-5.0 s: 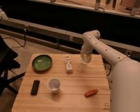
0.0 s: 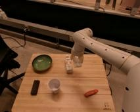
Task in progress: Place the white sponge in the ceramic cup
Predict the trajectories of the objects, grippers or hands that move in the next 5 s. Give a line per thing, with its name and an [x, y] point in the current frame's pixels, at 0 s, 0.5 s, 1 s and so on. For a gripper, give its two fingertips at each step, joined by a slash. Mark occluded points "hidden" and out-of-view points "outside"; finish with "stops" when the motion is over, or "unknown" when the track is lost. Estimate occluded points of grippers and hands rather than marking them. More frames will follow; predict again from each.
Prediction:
white sponge: [77, 62] [76, 64] [74, 66] [72, 67] [70, 69] [69, 71] [67, 73] [65, 74] [63, 76] [61, 78] [60, 79]
robot's right gripper: [75, 62]/[74, 61] [70, 66]/[69, 65] [70, 70]/[65, 69] [64, 70]/[63, 70] [62, 70]/[60, 70] [59, 73]/[57, 73] [58, 75]/[56, 75] [57, 76]/[55, 76] [57, 77]/[56, 77] [59, 77]/[55, 78] [61, 77]/[53, 78]

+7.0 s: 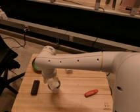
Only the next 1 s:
robot's right gripper: [58, 81]/[46, 83] [61, 80]/[44, 83] [62, 79]/[45, 82]

